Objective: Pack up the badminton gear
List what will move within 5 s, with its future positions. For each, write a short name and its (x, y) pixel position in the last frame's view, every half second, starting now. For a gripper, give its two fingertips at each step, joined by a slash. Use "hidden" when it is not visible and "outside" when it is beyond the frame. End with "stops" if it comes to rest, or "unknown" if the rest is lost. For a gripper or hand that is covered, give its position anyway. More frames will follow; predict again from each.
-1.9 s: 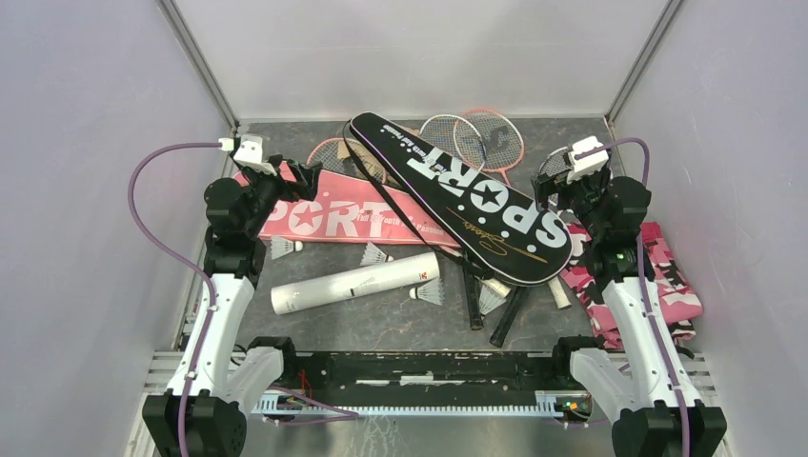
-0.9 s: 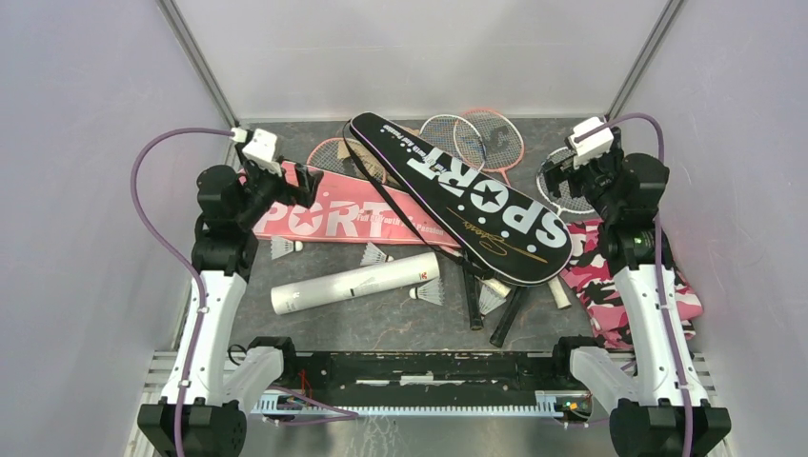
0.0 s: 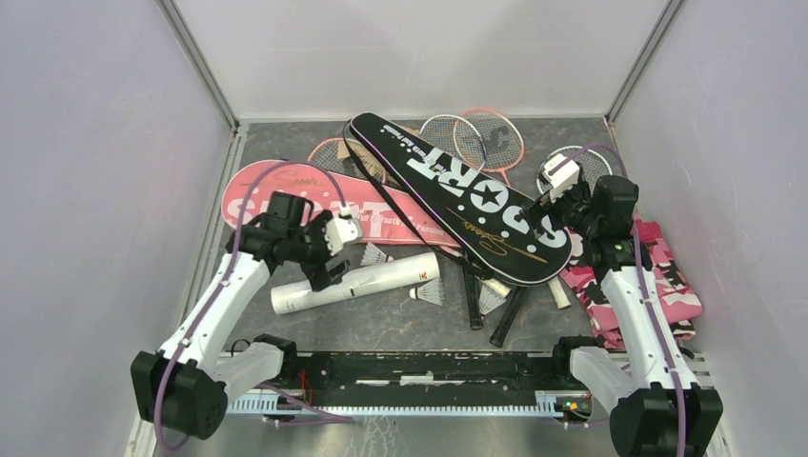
white shuttlecock tube: (356, 283) (356, 283) (356, 282) (357, 278) (387, 254) (400, 249) (400, 254) stops
clear tube lid: (436, 265) (436, 265) (436, 264) (442, 261) (474, 231) (486, 221) (486, 227) (480, 232) stops
robot's left gripper: (329, 246)/(341, 279) (333, 268)/(340, 300) (330, 276)/(336, 299) (332, 270)/(337, 295) (359, 252)/(365, 276) (373, 247)/(379, 271) (375, 252)/(379, 276) (374, 261)/(378, 284) (376, 261)/(380, 285) (378, 258)/(382, 288) (407, 238)/(412, 271)
robot's right gripper: (521, 210)/(551, 185) (519, 212)/(548, 187) (517, 214)/(545, 190) (515, 216)/(542, 191) (503, 225)/(518, 193) (495, 253)/(497, 226) (489, 251)/(489, 232) (482, 243)/(482, 243) (482, 244)/(482, 244) (479, 243)/(479, 243) (473, 243)/(473, 243)

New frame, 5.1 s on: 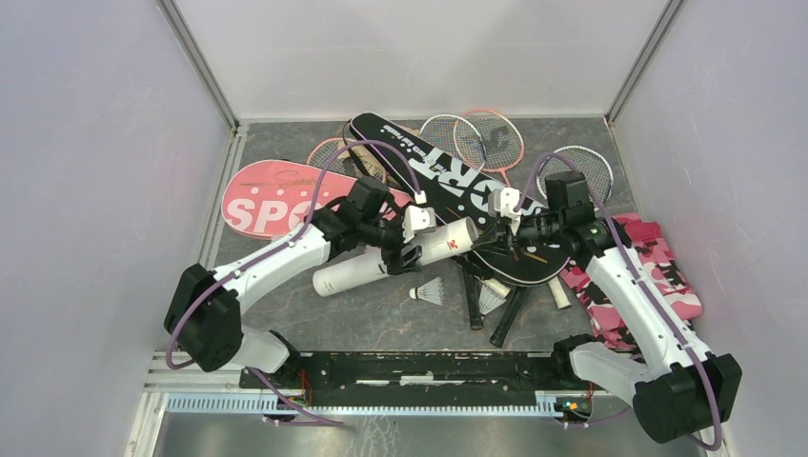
white shuttlecock tube: (395, 256) (390, 256) (371, 266) (350, 244) (342, 238) (341, 237) (342, 237) (343, 238) (343, 237) (346, 244) (349, 250)
white shuttlecock: (491, 299) (491, 299) (491, 299) (491, 299) (491, 299) (491, 299) (491, 299) (489, 297) (485, 271) (467, 205) (431, 212)
robot's left gripper: (419, 241)/(422, 268) (415, 241)/(418, 267) (394, 250)/(399, 276) (368, 221)/(380, 243) (358, 212)/(372, 233) (356, 211)/(370, 232) (357, 211)/(371, 233) (358, 213)/(371, 235) (359, 214)/(371, 237) (365, 225)/(374, 250) (371, 232)/(378, 257)
robot's right gripper: (471, 245)/(471, 245) (471, 246)/(471, 246) (477, 238)/(477, 238) (483, 217)/(483, 217) (478, 232)/(484, 220) (480, 268)/(485, 245) (494, 308)/(494, 289) (492, 306)/(492, 302) (495, 277)/(495, 277) (477, 202)/(477, 202) (437, 215)/(437, 215)

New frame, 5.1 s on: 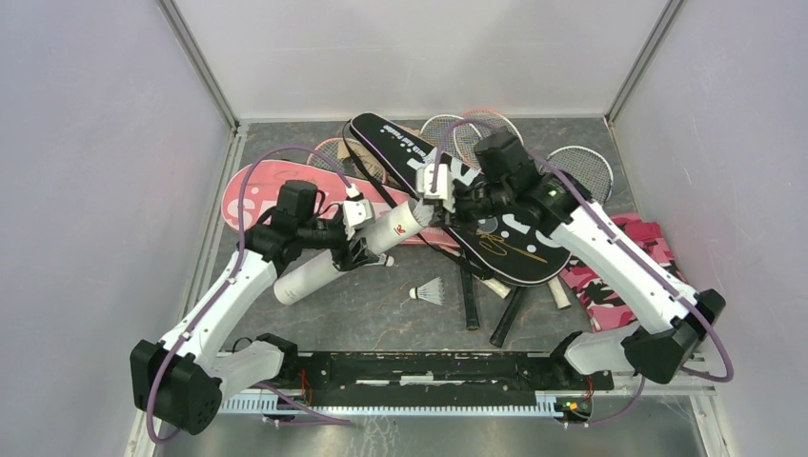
white shuttlecock tube: (350, 251) (351, 253) (352, 250) (351, 242) (347, 237) (342, 234) (336, 231) (334, 232) (330, 241) (328, 253) (336, 255)
white shuttlecock: (423, 213) hidden hidden (404, 188) hidden hidden hidden hidden hidden hidden hidden
white shuttlecock: (428, 292) (428, 292) (428, 292) (428, 292) (427, 291) (424, 291) (421, 291) (421, 275) (427, 241) (430, 204) hidden
robot's left gripper: (372, 233)/(379, 258) (371, 235)/(378, 260) (372, 233)/(379, 257) (372, 225)/(381, 249) (354, 208)/(368, 228) (350, 207)/(365, 226) (347, 205)/(363, 224) (345, 203)/(361, 223) (344, 218)/(356, 241) (348, 234)/(356, 259) (359, 239)/(364, 265)
robot's right gripper: (429, 222)/(429, 222) (418, 249)/(413, 225) (415, 267)/(406, 231) (445, 239)/(447, 195) (455, 288)/(456, 253) (443, 305)/(442, 281) (434, 309)/(434, 293) (422, 284)/(422, 284) (440, 245)/(440, 245) (443, 208)/(443, 208) (428, 228)/(428, 228)

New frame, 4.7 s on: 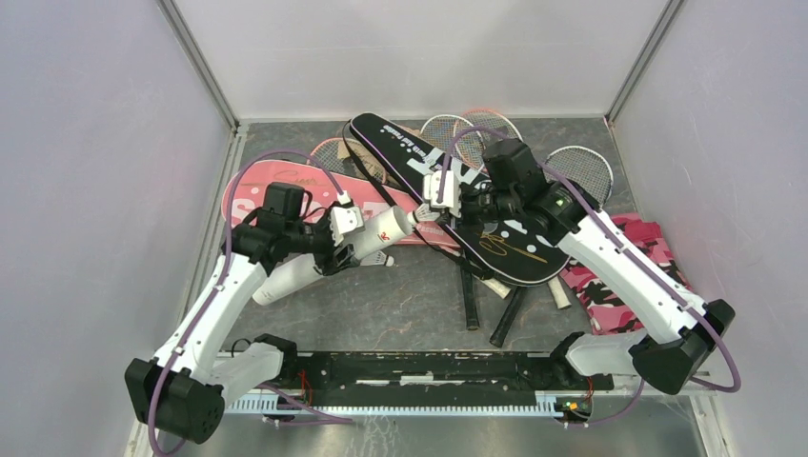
white shuttlecock tube: (333, 255) (338, 256) (342, 255) (349, 251) (362, 238) (385, 207) (407, 208) (421, 211) (453, 177) (521, 181) (544, 207)
robot's left gripper: (353, 236)/(360, 262) (364, 241)/(369, 267) (366, 238)/(371, 264) (372, 237)/(378, 263) (378, 223)/(387, 246) (397, 176)/(409, 191) (423, 184)/(427, 199) (428, 188)/(432, 209) (404, 177)/(417, 205) (385, 187)/(400, 219) (380, 204)/(393, 231)
robot's right gripper: (435, 220)/(435, 220) (420, 241)/(420, 240) (424, 260)/(419, 240) (418, 274)/(408, 237) (439, 219)/(446, 175) (431, 180)/(452, 142) (408, 184)/(422, 152) (409, 190)/(416, 168) (431, 161)/(443, 132) (494, 171)/(513, 140) (514, 210)/(528, 180)

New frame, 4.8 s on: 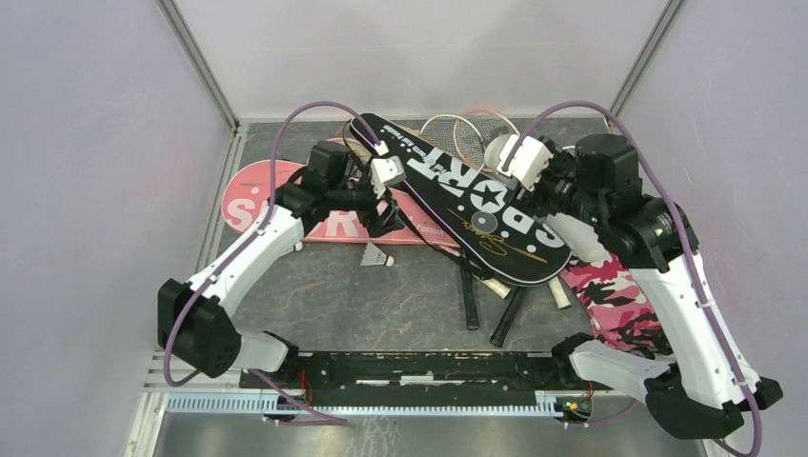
white shuttlecock tube: (547, 199) (542, 215) (536, 230) (529, 239) (521, 245) (515, 249) (515, 253) stops
white shuttlecock: (376, 256) (376, 256) (376, 256) (377, 257) (387, 235) (404, 217) (429, 225) (438, 231) hidden hidden hidden
robot's left gripper: (393, 196)/(404, 225) (356, 227)/(372, 247) (362, 254)/(373, 264) (375, 260)/(376, 261) (373, 241)/(373, 241) (402, 228)/(402, 228) (429, 234)/(429, 234) (438, 242)/(437, 253) (448, 253)/(444, 270) (431, 234)/(427, 267) (330, 198)/(350, 225)
robot's right gripper: (516, 191)/(534, 160) (511, 216)/(524, 186) (506, 222)/(517, 193) (493, 234)/(502, 206) (478, 246)/(480, 219) (472, 252)/(472, 225) (471, 257)/(471, 230) (471, 259)/(470, 232) (469, 262)/(468, 235) (471, 258)/(471, 232) (473, 256)/(474, 229)

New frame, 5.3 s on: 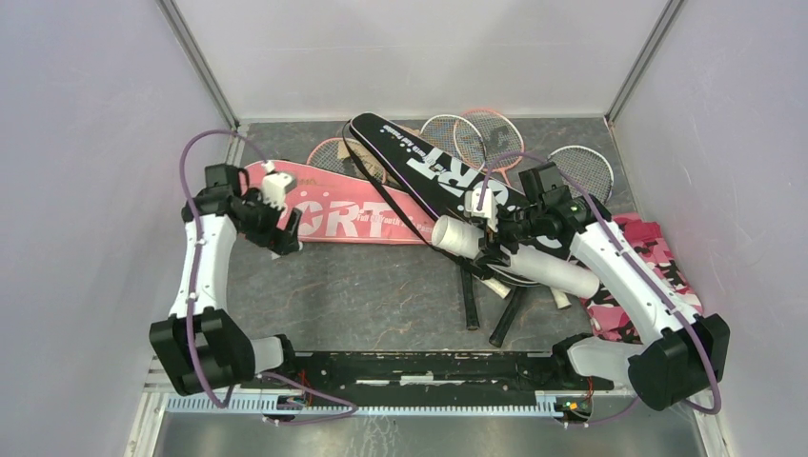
white shuttlecock tube: (515, 258) (516, 260) (516, 261) (517, 260) (518, 258) (516, 258) (517, 257) (518, 256) (519, 255) (522, 252) (535, 249)
white shuttlecock: (284, 247) (284, 247) (284, 247) (297, 237) (354, 214) (417, 213) (439, 230) hidden hidden hidden hidden
robot's left gripper: (272, 232)/(299, 246) (260, 252)/(280, 255) (278, 247)/(283, 247) (286, 240)/(286, 240) (356, 216)/(356, 216) (416, 222)/(416, 222) (437, 240)/(437, 244) (447, 246)/(446, 261) (457, 245)/(454, 272) (447, 227)/(443, 262) (429, 168)/(441, 196)
robot's right gripper: (473, 258)/(474, 232) (474, 262)/(474, 236) (474, 263)/(474, 236) (475, 261)/(476, 235) (477, 258)/(477, 232) (475, 260)/(475, 233) (474, 260)/(474, 234) (473, 260)/(473, 234) (474, 258)/(475, 232) (483, 251)/(487, 224) (502, 241)/(513, 214)

